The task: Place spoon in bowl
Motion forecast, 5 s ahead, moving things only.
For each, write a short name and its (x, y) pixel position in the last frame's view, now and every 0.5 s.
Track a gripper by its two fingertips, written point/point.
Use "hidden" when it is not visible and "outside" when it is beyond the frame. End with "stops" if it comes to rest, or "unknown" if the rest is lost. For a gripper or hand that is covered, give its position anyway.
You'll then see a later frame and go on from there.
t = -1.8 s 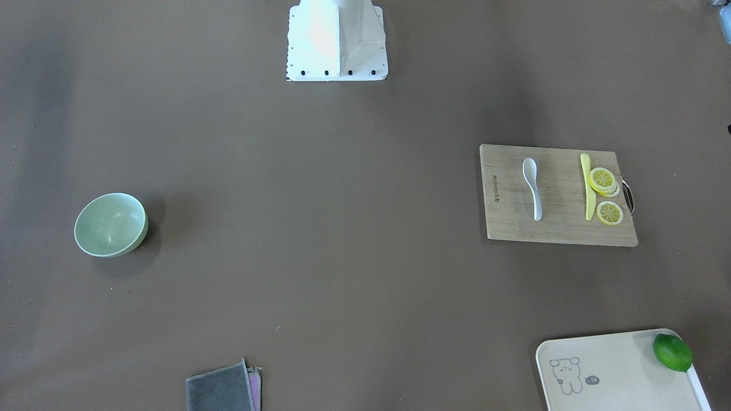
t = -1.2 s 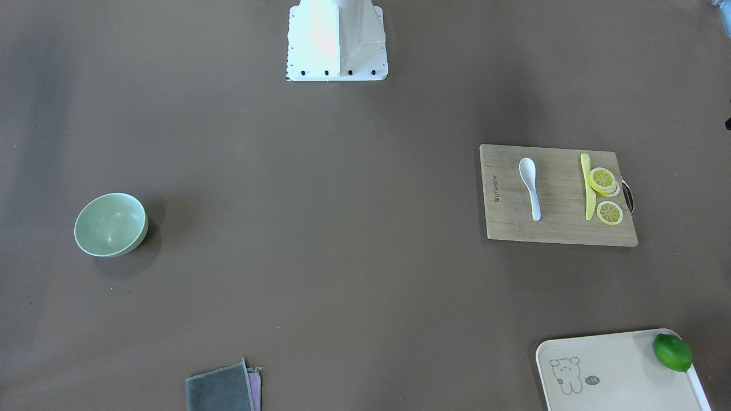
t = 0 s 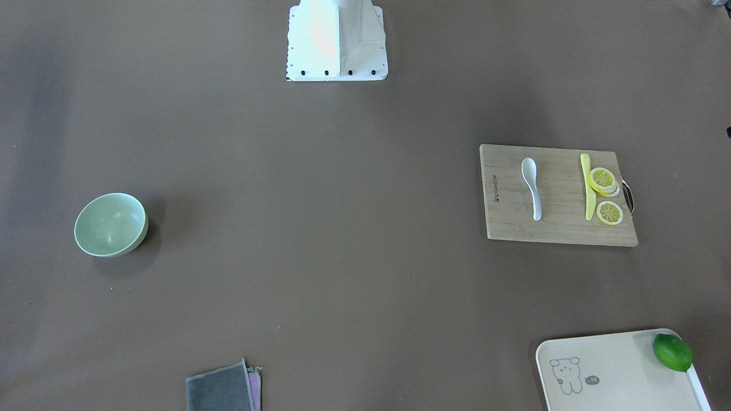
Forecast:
light green bowl: (111, 225) (111, 225) (111, 225) (111, 225) (111, 225) (111, 225) (113, 225) (118, 223) (123, 222) (168, 209) (239, 187)
robot's left gripper: outside/(729, 134) outside/(726, 138) outside outside outside/(707, 168) (652, 193)/(611, 190) (573, 196)/(534, 196) (567, 195)/(529, 195) (571, 194)/(535, 195) (561, 198)/(533, 200) (550, 200)/(528, 201)
robot's right gripper: outside outside outside outside outside (11, 172)/outside (68, 214)/(30, 221) (91, 223)/(58, 227) (90, 226)/(81, 228) (152, 220)/(150, 220) (249, 188)/(248, 188)

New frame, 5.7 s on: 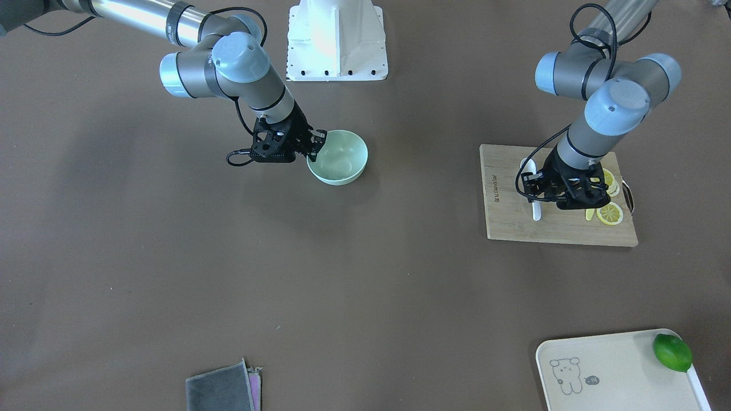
white spoon: (531, 187) (531, 187) (502, 179) (432, 161) (381, 167) (351, 170) stops
robot's left gripper: (545, 199)/(529, 200) (539, 199)/(528, 199) (510, 191)/(503, 191) (435, 170)/(428, 170) (373, 148)/(364, 147) (412, 156)/(374, 156) (530, 180)/(488, 174) (681, 191)/(634, 179) outside/(697, 169) outside/(721, 155) outside/(719, 148)
robot's right gripper: (315, 159)/(313, 159) (327, 154)/(316, 154) (290, 154)/(257, 154) (194, 170)/(157, 169) (140, 170)/(102, 170) (129, 163)/(91, 162) (70, 161)/(29, 163) outside outside outside outside

